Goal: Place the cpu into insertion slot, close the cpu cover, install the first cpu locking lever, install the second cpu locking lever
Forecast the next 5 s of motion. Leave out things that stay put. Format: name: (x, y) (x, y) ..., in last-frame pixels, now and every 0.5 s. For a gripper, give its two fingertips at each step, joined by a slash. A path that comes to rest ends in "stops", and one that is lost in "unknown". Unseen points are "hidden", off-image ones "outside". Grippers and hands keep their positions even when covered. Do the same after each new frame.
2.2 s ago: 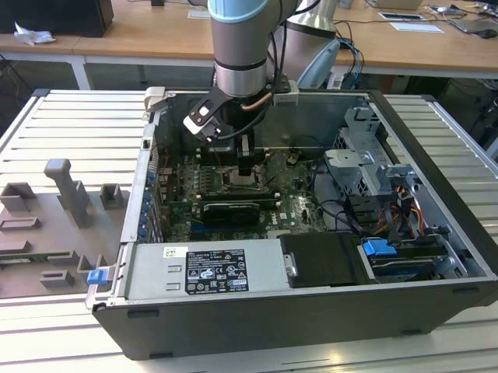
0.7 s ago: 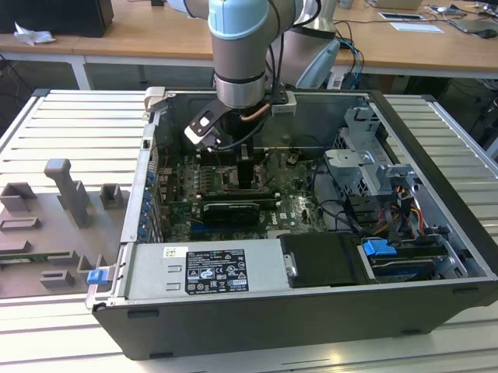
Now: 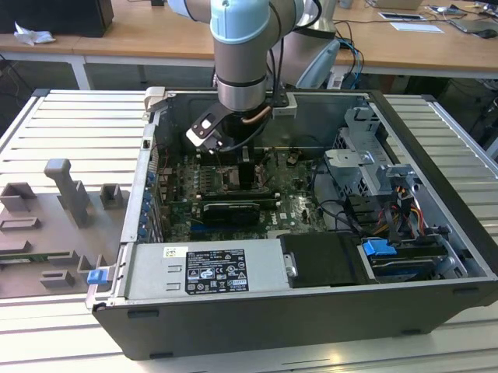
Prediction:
gripper: (246, 191)/(243, 167) (246, 190)/(244, 169) (246, 190)/(244, 170) (246, 190)/(244, 172) (246, 189)/(244, 173) (246, 190)/(244, 174) (247, 185)/(245, 170) (246, 176)/(246, 175) (246, 174)/(246, 174) (246, 172)/(246, 172) (249, 170)/(249, 170)

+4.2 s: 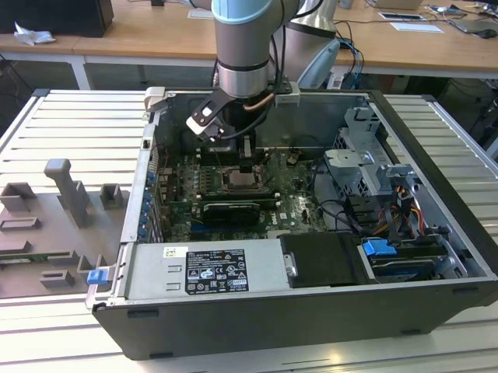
gripper: (246, 173)/(246, 173) (247, 170)/(247, 170) (250, 169)/(250, 169) (252, 154)/(252, 154) (253, 149)/(253, 149) (267, 149)/(267, 149) (279, 152)/(279, 151) (288, 154)/(288, 154) (289, 157)/(289, 157) (290, 162)/(290, 162) (285, 163)/(284, 163)

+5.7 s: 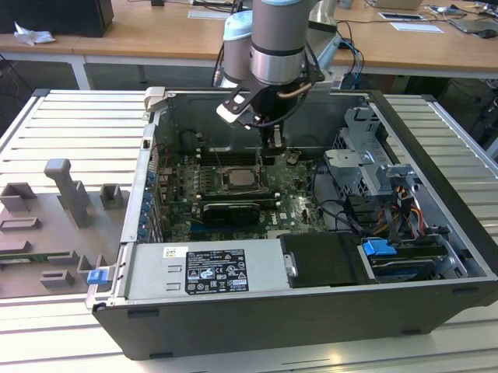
metal cpu cover: (258, 166) (249, 173) (244, 177) stops
gripper: (268, 166)/(268, 165) (256, 168)/(256, 168) (246, 171)/(246, 171) (244, 173)/(244, 173) (243, 173)/(243, 173) (242, 173)/(242, 173) (241, 171)/(241, 171) (241, 168)/(241, 168) (242, 153)/(242, 153) stops

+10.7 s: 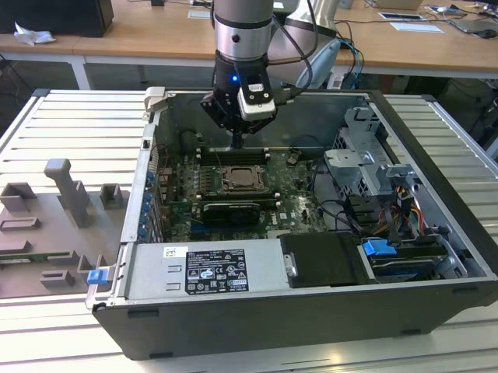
gripper: (238, 149)/(238, 149) (237, 149)/(237, 149) (237, 150)/(236, 150) (232, 151)/(232, 151) (220, 153)/(219, 153) (214, 155)/(214, 155) (207, 156)/(207, 156) (206, 153)/(206, 153) (206, 152)/(206, 152) (212, 152)/(211, 152) (215, 152)/(215, 152)

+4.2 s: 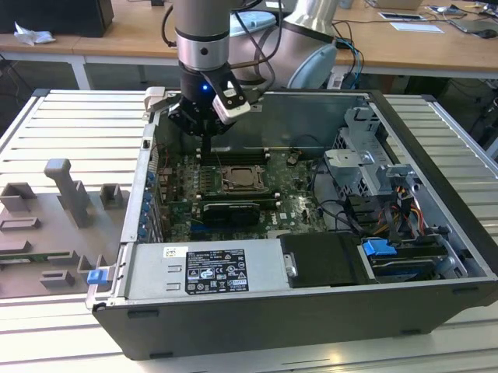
metal cpu locking lever: (218, 158) (220, 157) (227, 158) (238, 159) stops
gripper: (207, 152)/(207, 152) (213, 152)/(213, 152) (221, 152)/(220, 152) (235, 154)/(235, 154) (238, 153)/(238, 153) (238, 153)/(238, 153) (241, 156)/(240, 156) stops

